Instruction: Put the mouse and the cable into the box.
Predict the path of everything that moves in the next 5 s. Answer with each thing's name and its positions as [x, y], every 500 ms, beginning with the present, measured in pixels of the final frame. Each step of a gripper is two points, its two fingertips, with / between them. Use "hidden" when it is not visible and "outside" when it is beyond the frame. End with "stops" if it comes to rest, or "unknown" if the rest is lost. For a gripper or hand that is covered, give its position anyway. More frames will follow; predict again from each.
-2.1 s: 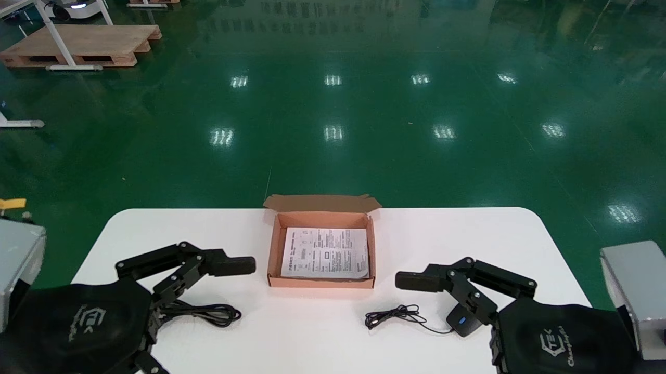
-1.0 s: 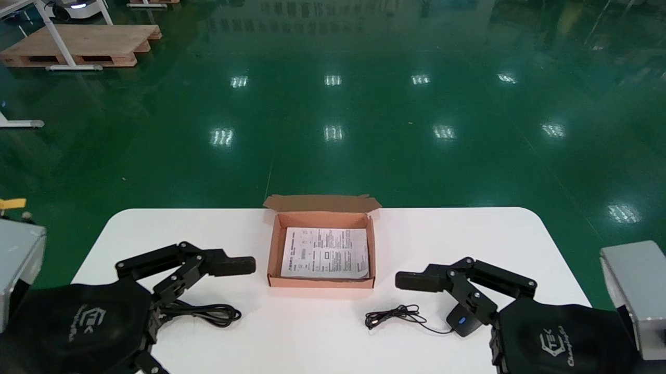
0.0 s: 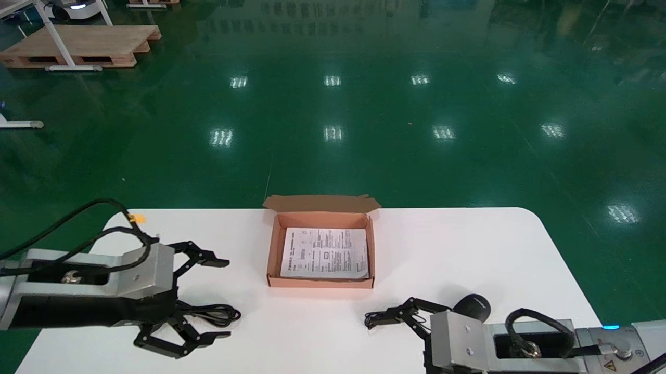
robot's left gripper: [221, 334]/[224, 278] [201, 338]/[209, 289] [186, 334]/[198, 292] [184, 331]/[195, 291] [184, 331]/[195, 290] [184, 331]/[195, 290] [184, 331]/[195, 290] [185, 329]/[195, 292] [189, 323]/[196, 298] [193, 315]/[195, 306] [193, 313]/[195, 308]
robot's right gripper: outside/[379, 332] outside/[382, 334] outside/[382, 342] outside/[373, 335] [371, 353]/[377, 310] [387, 337]/[393, 297] [395, 331]/[402, 293] [395, 330]/[401, 294] [393, 325]/[398, 300] [393, 317]/[395, 307] [393, 314]/[394, 310]

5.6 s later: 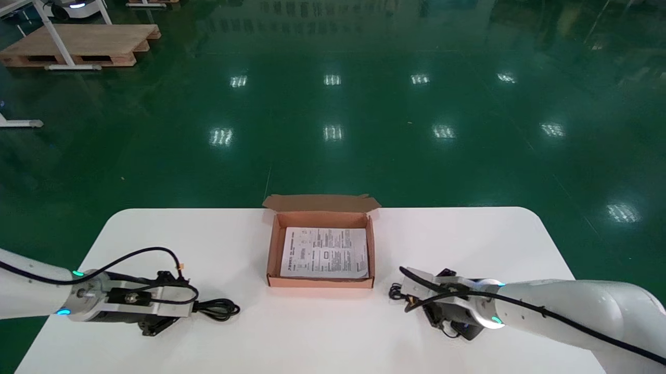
black coiled power cable: [197, 308] [246, 267] [296, 226] [315, 219] [315, 235] [314, 247] [317, 253] [323, 261] stops
black wired mouse: [470, 316] [495, 272] [520, 228] [523, 197] [512, 175] [501, 172] [492, 199] [459, 204] [337, 241] [315, 260] [324, 268]
robot's left gripper: [190, 300]/[191, 296] [242, 237]/[242, 233] [310, 218]/[310, 214] [319, 231]/[319, 228] [323, 244]/[325, 241] [312, 245]/[314, 241] [297, 236]/[300, 225] [214, 200]/[215, 176] [201, 204]/[202, 170] stops
robot's right gripper: [424, 291]/[425, 287] [490, 184]/[492, 181] [508, 126]/[511, 124] [508, 127]/[510, 124] [508, 127]/[510, 124] [508, 127]/[511, 124] [501, 128]/[504, 125] [437, 159]/[439, 156] [331, 195]/[332, 191] [308, 212]/[308, 208] [328, 225]/[329, 222]

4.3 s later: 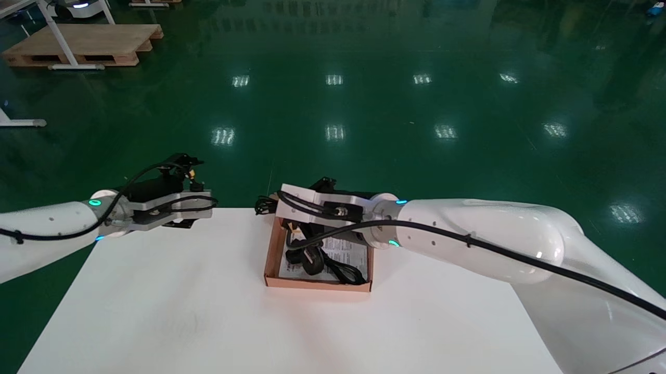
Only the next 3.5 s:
black wired mouse: [310, 256] [324, 267] stops
robot's left gripper: [200, 206]/[201, 170] [199, 207]/[200, 171] [199, 208]/[199, 172] [199, 208]/[200, 172] [214, 230]/[209, 192] [243, 257]/[231, 217] [264, 279]/[249, 232] [262, 320]/[253, 253]
robot's right gripper: [304, 207]/[305, 203] [324, 222]/[324, 219] [328, 227]/[329, 220] [334, 258]/[341, 239] [338, 298]/[354, 265] [345, 322]/[364, 276] [373, 354]/[386, 284] outside/[407, 295]

